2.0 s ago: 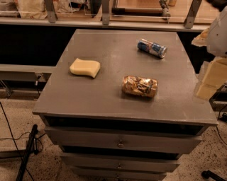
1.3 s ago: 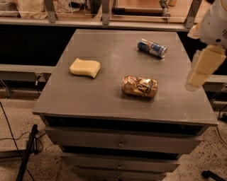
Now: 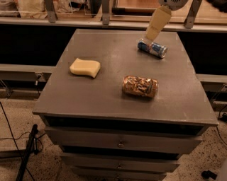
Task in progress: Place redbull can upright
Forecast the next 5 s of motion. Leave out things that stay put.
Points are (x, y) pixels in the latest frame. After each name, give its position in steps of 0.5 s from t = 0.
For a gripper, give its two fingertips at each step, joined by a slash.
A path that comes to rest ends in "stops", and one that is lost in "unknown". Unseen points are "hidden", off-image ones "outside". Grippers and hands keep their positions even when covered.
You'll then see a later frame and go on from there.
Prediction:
blue and silver Red Bull can: (152, 48) (152, 48) (152, 48) (152, 48) (152, 48) (152, 49) (153, 51) (150, 49) (143, 45) (138, 43) (134, 43)
robot gripper: (146, 42)/(155, 15) (139, 43)/(148, 21) (135, 47)/(144, 27) (133, 51)/(142, 32) (132, 57)/(140, 38) (137, 58)/(144, 41) (140, 56)/(144, 45) (138, 51)/(141, 41) (131, 46)/(135, 36) (126, 42)/(130, 33) (124, 41)/(127, 32)

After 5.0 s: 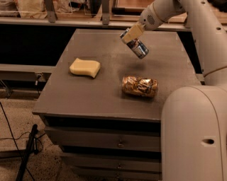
blue and silver Red Bull can: (134, 43) (134, 39) (135, 36) (136, 34) (136, 35) (133, 32) (133, 32) (138, 37) (142, 42) (146, 46) (149, 49)
robot gripper: (124, 41)/(127, 32) (124, 36)/(124, 28) (125, 33)/(124, 25) (127, 29)/(127, 22) (130, 28)/(132, 21) (128, 24)/(130, 18) (128, 24)/(131, 19) (134, 30)/(137, 23) (139, 36)/(142, 28) (143, 41)/(146, 32) (145, 46)/(149, 36)

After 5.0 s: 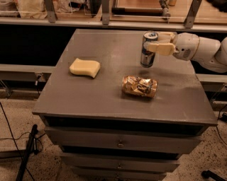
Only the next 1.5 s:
blue and silver Red Bull can: (149, 49) (152, 52) stops
robot gripper: (145, 46)/(149, 36) (148, 51)/(153, 38) (149, 60)/(158, 35) (153, 56)/(162, 31)

